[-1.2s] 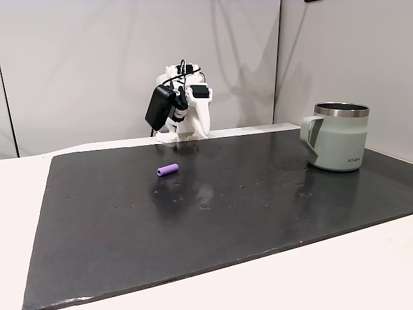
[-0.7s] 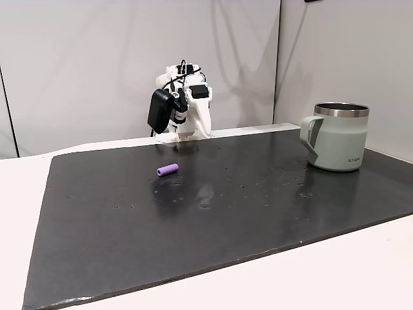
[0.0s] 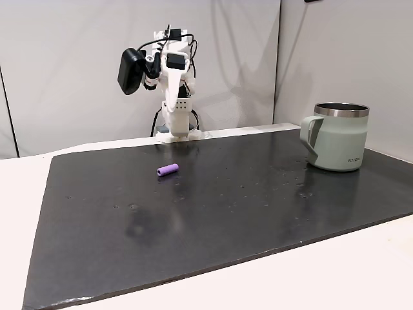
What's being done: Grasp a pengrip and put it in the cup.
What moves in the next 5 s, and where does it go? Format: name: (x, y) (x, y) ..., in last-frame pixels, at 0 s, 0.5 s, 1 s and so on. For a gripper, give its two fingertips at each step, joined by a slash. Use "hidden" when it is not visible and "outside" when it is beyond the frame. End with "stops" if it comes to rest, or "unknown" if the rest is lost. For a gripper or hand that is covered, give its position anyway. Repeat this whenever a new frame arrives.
purple pen grip: (168, 170) (168, 170) (168, 170) (168, 170) (167, 169) (168, 161) (186, 124) (233, 89) (285, 80) (326, 79) (347, 79)
white robot gripper: (170, 111)/(171, 110) (167, 128)/(174, 127) (164, 145)/(177, 143) (162, 161)/(178, 159) (162, 169)/(173, 171) (164, 161)/(168, 162) (182, 123)/(187, 124) (229, 88)/(234, 87) (279, 81)/(286, 79) (321, 81)/(328, 77) (343, 78)/(351, 71)

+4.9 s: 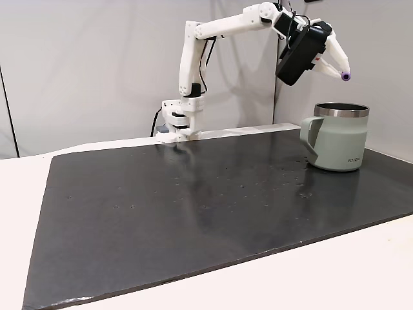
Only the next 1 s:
purple pen grip: (346, 76) (354, 94) hidden
white robot gripper: (342, 77)/(348, 73) (347, 80)/(361, 64) (344, 82)/(364, 61)

